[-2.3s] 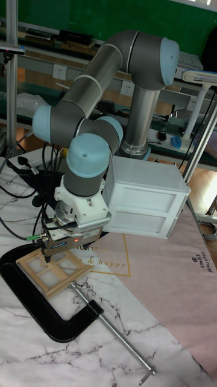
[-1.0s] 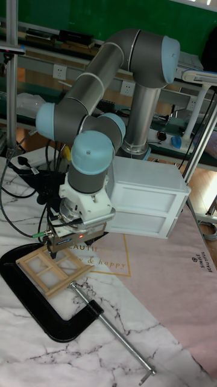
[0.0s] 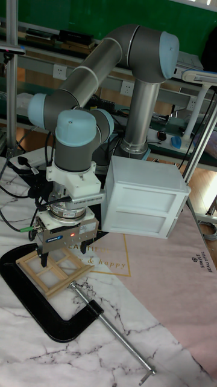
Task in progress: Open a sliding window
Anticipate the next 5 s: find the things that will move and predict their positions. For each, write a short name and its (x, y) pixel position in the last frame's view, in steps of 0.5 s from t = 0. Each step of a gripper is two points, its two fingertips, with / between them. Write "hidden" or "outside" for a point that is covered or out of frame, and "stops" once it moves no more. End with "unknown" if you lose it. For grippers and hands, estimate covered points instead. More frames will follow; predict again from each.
robot gripper: (44, 267)/(83, 254) (46, 264)/(85, 251) (49, 261)/(86, 248) (50, 259)/(87, 245) (54, 257)/(88, 243) (54, 257)/(88, 244) (55, 257)/(88, 245) (55, 257)/(88, 245) (56, 258)/(89, 245) (57, 259)/(90, 246) (58, 260)/(91, 247)

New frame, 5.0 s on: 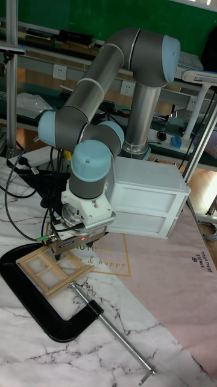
robot gripper: (58, 260)/(91, 247) (60, 260)/(90, 247) (62, 261)/(91, 249) (64, 262)/(91, 251) (65, 263)/(92, 252) (66, 264)/(92, 253) (66, 264)/(92, 254) (67, 265)/(93, 255) (70, 268)/(95, 258) (74, 271)/(97, 262) (78, 272)/(99, 264)

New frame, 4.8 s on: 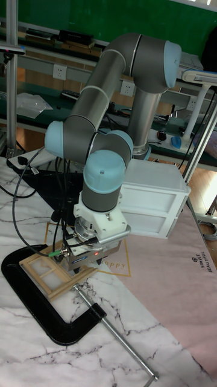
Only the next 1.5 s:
robot gripper: (77, 273)/(99, 265) (79, 271)/(98, 264) (82, 268)/(98, 263) (83, 267)/(97, 263)

